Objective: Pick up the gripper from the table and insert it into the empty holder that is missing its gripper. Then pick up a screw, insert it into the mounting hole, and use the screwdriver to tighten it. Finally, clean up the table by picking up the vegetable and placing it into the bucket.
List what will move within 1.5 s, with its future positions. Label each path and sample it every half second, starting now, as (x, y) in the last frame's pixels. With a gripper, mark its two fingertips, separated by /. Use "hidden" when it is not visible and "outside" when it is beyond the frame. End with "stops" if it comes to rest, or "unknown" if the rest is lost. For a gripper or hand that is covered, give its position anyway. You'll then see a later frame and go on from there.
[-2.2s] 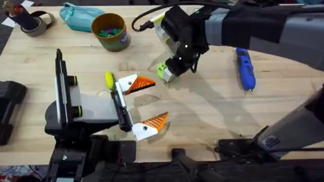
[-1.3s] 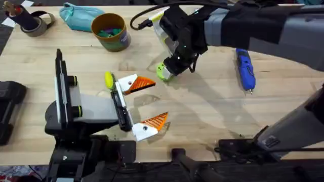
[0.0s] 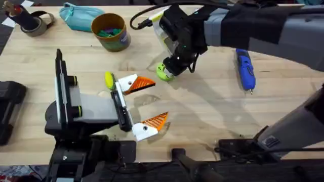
small dark screw: (167, 77) (176, 60) (184, 42) (178, 41)
right gripper: (166, 75)/(169, 77) (175, 58)/(177, 60) (183, 40)/(186, 42) (177, 39)/(180, 41)

